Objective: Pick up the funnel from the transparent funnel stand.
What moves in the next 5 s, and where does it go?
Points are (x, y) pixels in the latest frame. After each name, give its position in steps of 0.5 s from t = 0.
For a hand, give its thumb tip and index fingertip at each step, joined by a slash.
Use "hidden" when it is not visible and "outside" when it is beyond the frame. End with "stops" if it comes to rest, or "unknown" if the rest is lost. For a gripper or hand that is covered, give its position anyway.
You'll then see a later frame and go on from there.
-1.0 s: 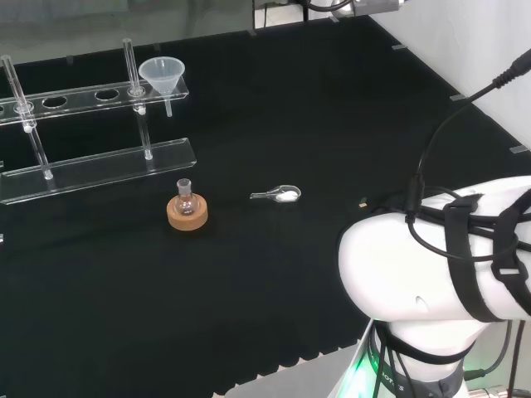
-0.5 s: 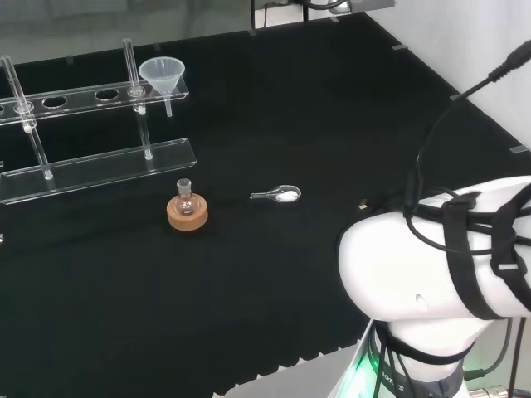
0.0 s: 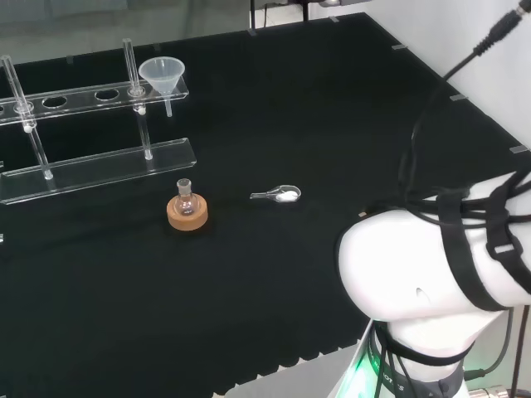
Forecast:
robot hand: outside outside outside (129, 8)/(153, 2) (125, 29)/(150, 10) (119, 44)/(146, 21) (114, 60)/(142, 35) (117, 76)/(146, 49) (123, 83)/(149, 55) (128, 87)/(153, 59) (133, 92)/(156, 63)

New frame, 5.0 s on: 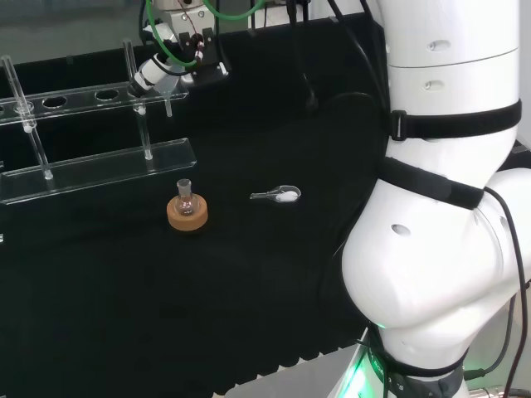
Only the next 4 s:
translucent plastic funnel: (163, 78) (163, 78) (163, 78) (162, 78) (162, 79) (161, 78) (155, 76) (151, 70) (158, 57)
robot hand: (133, 92)/(156, 63) (135, 94)/(158, 65) (137, 96)/(159, 67) (140, 97)/(160, 70) (145, 97)/(163, 73) (148, 95)/(163, 74) (142, 95)/(158, 72) (138, 91)/(154, 67) (146, 81)/(161, 55)

